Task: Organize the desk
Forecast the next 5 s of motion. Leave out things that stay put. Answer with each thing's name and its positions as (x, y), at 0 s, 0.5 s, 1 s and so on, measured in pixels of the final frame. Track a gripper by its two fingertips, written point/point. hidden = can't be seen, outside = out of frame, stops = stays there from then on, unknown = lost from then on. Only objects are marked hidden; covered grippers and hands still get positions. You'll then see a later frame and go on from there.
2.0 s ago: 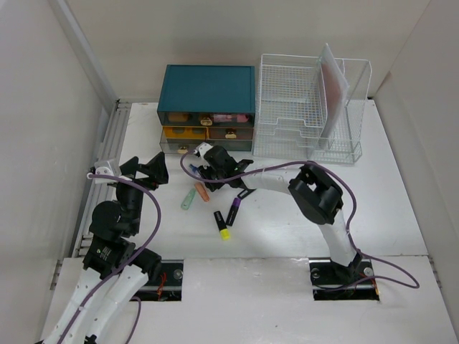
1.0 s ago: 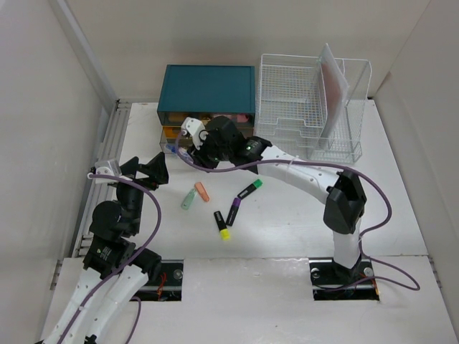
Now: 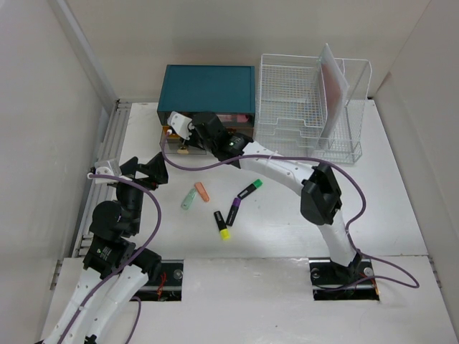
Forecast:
small yellow drawer: (183, 143) (183, 143) (183, 143) (183, 141) (185, 132) stops
robot's left gripper: (137, 156)/(161, 152) (137, 156)/(161, 152) (137, 156)/(162, 152) (136, 157)/(160, 153) (136, 157)/(160, 153) (136, 157)/(160, 153) (152, 154)/(179, 154) (212, 155)/(218, 154) (227, 153)/(234, 150) (227, 138)/(233, 133) (226, 137)/(232, 131)
robot's right gripper: (197, 135)/(200, 128) (194, 135)/(200, 122) (189, 141)/(189, 141) (193, 152)/(193, 152) (202, 136)/(202, 136) (205, 134)/(205, 134) (218, 153)/(230, 128) (290, 101)/(293, 99) (293, 109)/(296, 107) stops

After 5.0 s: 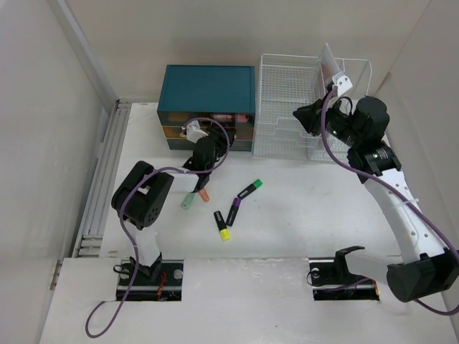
small red drawer: (230, 133) (230, 133) (230, 141) stops
green-capped black highlighter: (250, 189) (250, 189) (250, 189) (250, 189) (250, 189) (250, 189) hidden (252, 190) (246, 180) hidden hidden
robot's left gripper: (226, 137)/(232, 131) (229, 136)/(233, 131) (228, 148)/(232, 143) (218, 163)/(229, 152) (211, 160)/(225, 155) (169, 153)/(196, 156) (158, 161)/(184, 166) stops
robot's right gripper: (294, 111)/(297, 109) (293, 112)/(296, 110) (293, 113)/(296, 111) (288, 119)/(292, 115) (258, 167)/(259, 153) (242, 194)/(239, 182) (246, 197)/(243, 186) (248, 196)/(247, 190) (246, 191)/(245, 186) (229, 147)/(229, 140) (226, 133)/(227, 127)

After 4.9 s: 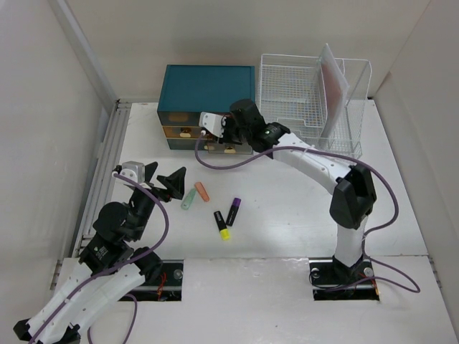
purple-capped black highlighter: (233, 212) (233, 212) (233, 212) (233, 212) (233, 212) (233, 212) hidden hidden hidden hidden (225, 133)
robot's right gripper: (225, 133)/(226, 127) (228, 131)/(231, 119) (229, 165)/(226, 154) (229, 213)/(222, 205) (234, 218)/(227, 210) (236, 219)/(231, 214) (227, 197)/(224, 191) (222, 141)/(222, 134) (233, 132)/(235, 120) (223, 152)/(222, 140) (225, 215)/(221, 208)

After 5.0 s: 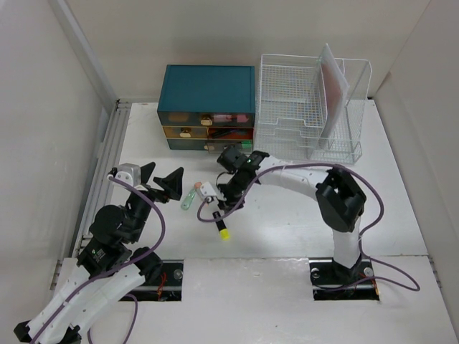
robot's right gripper: (225, 215)/(221, 209) (224, 217)/(217, 207) (225, 218)/(215, 208) (222, 219)/(212, 210) (222, 224)/(211, 215) (225, 227)/(214, 218) (224, 228)/(212, 220) (220, 231)/(209, 224) (221, 231)/(211, 226) (221, 233)/(216, 229) (217, 210)/(214, 205)

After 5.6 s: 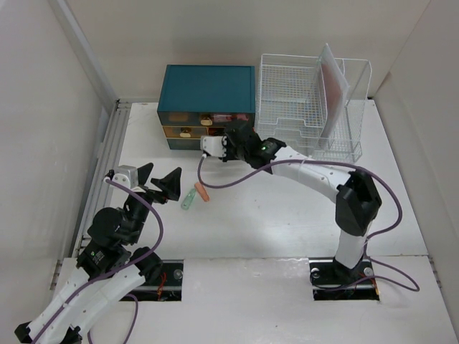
small red drawer: (229, 145) (229, 145) (229, 145) (229, 145) (229, 145) (230, 135) stops
robot's left gripper: (153, 163)/(179, 167) (152, 163)/(179, 167) (152, 163)/(179, 167) (152, 163)/(179, 167) (152, 163)/(179, 167) (152, 163)/(179, 167) (152, 163)/(179, 167) (185, 161)/(202, 161) (200, 163)/(214, 157) (198, 166)/(210, 159) (202, 161)/(212, 154)
robot's right gripper: (236, 147)/(236, 140) (235, 134)/(236, 127) (233, 137)/(235, 123) (230, 138)/(230, 138) (231, 156)/(231, 156) (237, 138)/(237, 138) (236, 144)/(236, 144) (258, 123)/(277, 98) (280, 118)/(300, 97) (277, 125)/(296, 106) (277, 127)/(295, 108)

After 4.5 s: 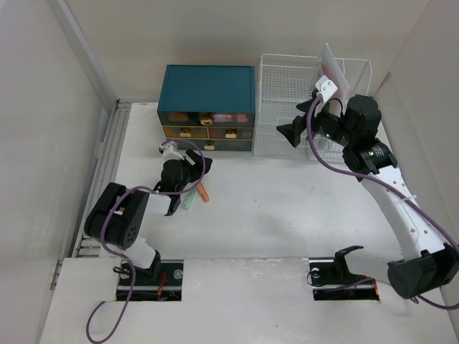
wide teal drawer: (209, 143) (209, 143) (209, 143) (209, 143) (209, 143) (207, 147) (207, 153) stops
small orange cutter: (202, 191) (202, 191) (202, 191) (202, 191) (202, 191) (202, 191) (215, 205) (219, 209) stops
robot's left gripper: (198, 165)/(210, 159) (202, 161)/(212, 154) (202, 151)/(211, 143) (204, 151)/(214, 143) (208, 148)/(213, 143) (207, 154)/(211, 149) (201, 169)/(213, 157) (199, 165)/(214, 157) (197, 188)/(202, 186) (183, 191)/(190, 188) (179, 196)/(191, 191)
robot's right gripper: (277, 125)/(295, 106) (277, 127)/(295, 108) (277, 129)/(294, 110) (277, 129)/(294, 110) (276, 132)/(293, 113) (276, 133)/(292, 114) (275, 134)/(290, 115) (274, 137)/(288, 118) (252, 174)/(252, 156) (236, 201)/(226, 186) (225, 199)/(215, 190)

